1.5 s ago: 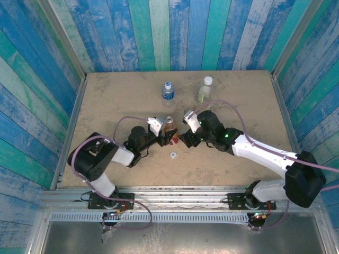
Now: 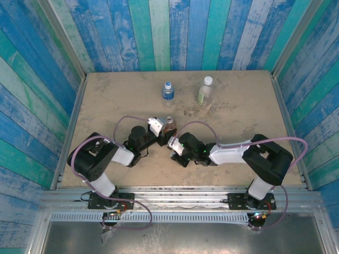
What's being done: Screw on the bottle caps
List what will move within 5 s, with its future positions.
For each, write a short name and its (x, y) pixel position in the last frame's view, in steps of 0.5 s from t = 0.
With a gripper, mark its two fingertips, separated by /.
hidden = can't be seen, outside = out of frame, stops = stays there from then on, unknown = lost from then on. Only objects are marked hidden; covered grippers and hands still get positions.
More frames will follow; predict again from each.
white bottle cap: (173, 155) (173, 155) (173, 155) (178, 144) (177, 126) (173, 119) (173, 120) stops
robot's right gripper: (172, 158)/(175, 152) (171, 158)/(174, 153) (172, 156)/(174, 152) (178, 147)/(182, 144) (175, 126)/(179, 122) (172, 121)/(176, 118) (171, 121)/(175, 117) (171, 123)/(175, 119) (171, 123)/(175, 119) (171, 123)/(175, 119) (170, 127)/(176, 121)

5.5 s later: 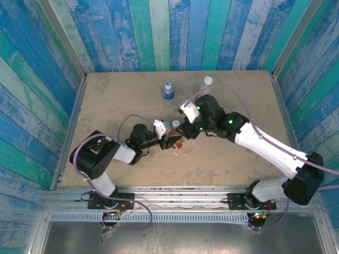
robot's right gripper: (176, 129)/(185, 120) (177, 125)/(185, 120) (178, 126)/(182, 123) (179, 125)/(182, 123) (179, 125)/(182, 123) (178, 124)/(183, 121) (174, 124)/(181, 118) (176, 127)/(181, 123) (177, 127)/(180, 124) stops

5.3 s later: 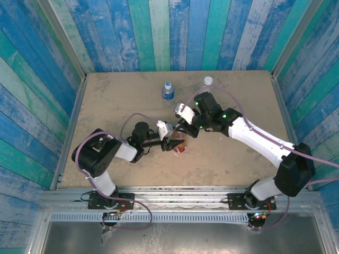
robot's right gripper: (177, 130)/(179, 125) (177, 129)/(180, 125) (176, 128)/(181, 125) (177, 135)/(187, 129) (184, 127)/(192, 118) (179, 125)/(183, 119) (181, 126)/(183, 123) (179, 129)/(183, 126) (175, 128)/(182, 122) (177, 130)/(181, 125) (178, 130)/(182, 126)

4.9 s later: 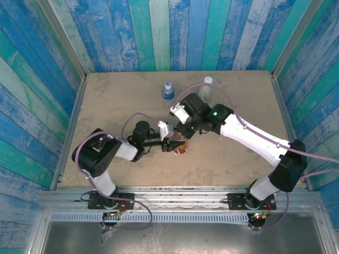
robot's right gripper: (178, 130)/(182, 126) (177, 129)/(181, 125) (178, 131)/(181, 126) (178, 130)/(182, 126) (176, 127)/(181, 125) (174, 130)/(184, 126) (183, 127)/(191, 119) (179, 134)/(180, 123) (181, 134)/(182, 125) (181, 134)/(182, 127) (181, 134)/(181, 129)

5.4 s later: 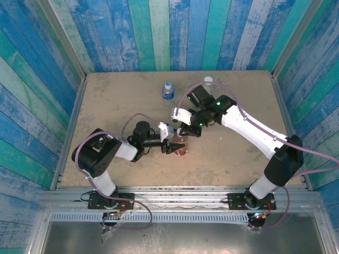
robot's right gripper: (180, 135)/(181, 129) (180, 134)/(181, 129) (178, 134)/(183, 131) (178, 135)/(184, 131) (185, 144)/(192, 133) (182, 134)/(183, 124) (179, 134)/(179, 127) (179, 133)/(180, 128) (178, 132)/(180, 127) (176, 132)/(184, 128) (182, 120)/(186, 118)

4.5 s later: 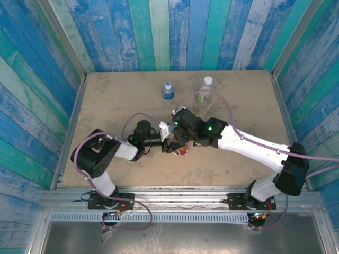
robot's left gripper: (182, 133)/(185, 144) (182, 133)/(185, 144) (182, 133)/(185, 144) (182, 133)/(185, 144) (181, 135)/(184, 146) (181, 136)/(183, 147) (179, 133)/(183, 146) (177, 129)/(183, 143) (176, 126)/(183, 141) (181, 129)/(188, 144) (185, 130)/(191, 143)
robot's right gripper: (176, 132)/(183, 128) (182, 120)/(186, 118) (179, 128)/(182, 127) (184, 136)/(189, 132) (178, 138)/(182, 127) (176, 138)/(178, 130) (176, 136)/(177, 131) (177, 134)/(179, 129) (179, 133)/(180, 128) stops

